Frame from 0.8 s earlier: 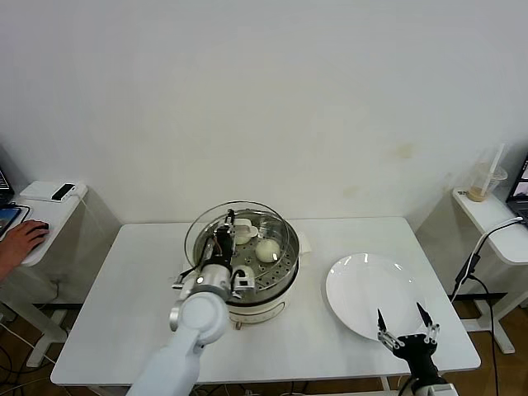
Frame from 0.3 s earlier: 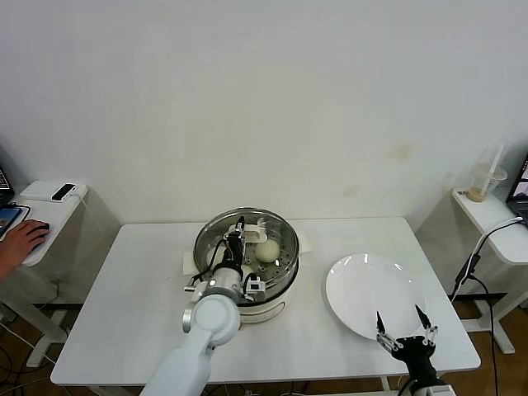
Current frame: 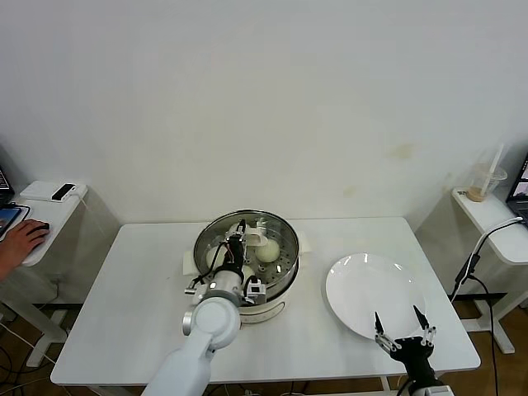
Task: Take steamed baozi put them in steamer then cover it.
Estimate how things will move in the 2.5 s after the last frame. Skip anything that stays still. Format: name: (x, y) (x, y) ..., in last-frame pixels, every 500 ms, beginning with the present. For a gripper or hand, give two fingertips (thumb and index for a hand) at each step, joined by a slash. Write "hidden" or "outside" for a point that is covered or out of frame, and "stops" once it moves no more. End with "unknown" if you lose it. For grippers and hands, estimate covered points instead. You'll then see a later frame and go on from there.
human hand: (22, 223)/(45, 223) (22, 223)/(46, 224) (11, 217)/(24, 214) outside outside (21, 222)/(45, 223)
robot's left gripper: (244, 222)/(245, 224) (245, 219)/(246, 225) (239, 216)/(243, 237) (222, 230)/(239, 254) (162, 266)/(201, 276) (119, 318)/(160, 315)
robot's right gripper: (415, 307)/(379, 311) (414, 308)/(377, 313) (410, 310)/(374, 314) (412, 311)/(376, 316) (411, 311)/(375, 318) (405, 315)/(371, 322)

